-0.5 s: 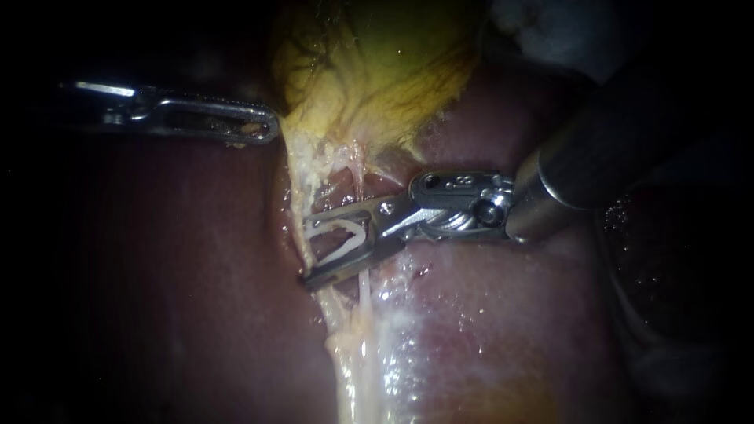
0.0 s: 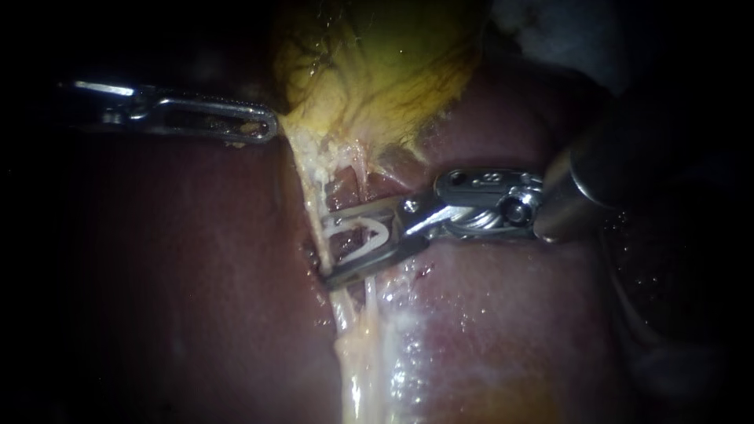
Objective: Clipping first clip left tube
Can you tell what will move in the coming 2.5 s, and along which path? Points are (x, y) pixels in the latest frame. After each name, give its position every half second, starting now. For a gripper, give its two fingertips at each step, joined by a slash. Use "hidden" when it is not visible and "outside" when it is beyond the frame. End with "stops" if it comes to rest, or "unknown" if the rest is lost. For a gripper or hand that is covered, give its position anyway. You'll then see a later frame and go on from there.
white surgical clip: (357, 243) (354, 252) (350, 261) (342, 277) (332, 297) (325, 309)
right gripper: (322, 220)/(325, 284) (315, 232)/(327, 292) (309, 243)/(328, 301) (300, 265)/(318, 311) (290, 295)/(301, 324) (284, 313)/(291, 331)

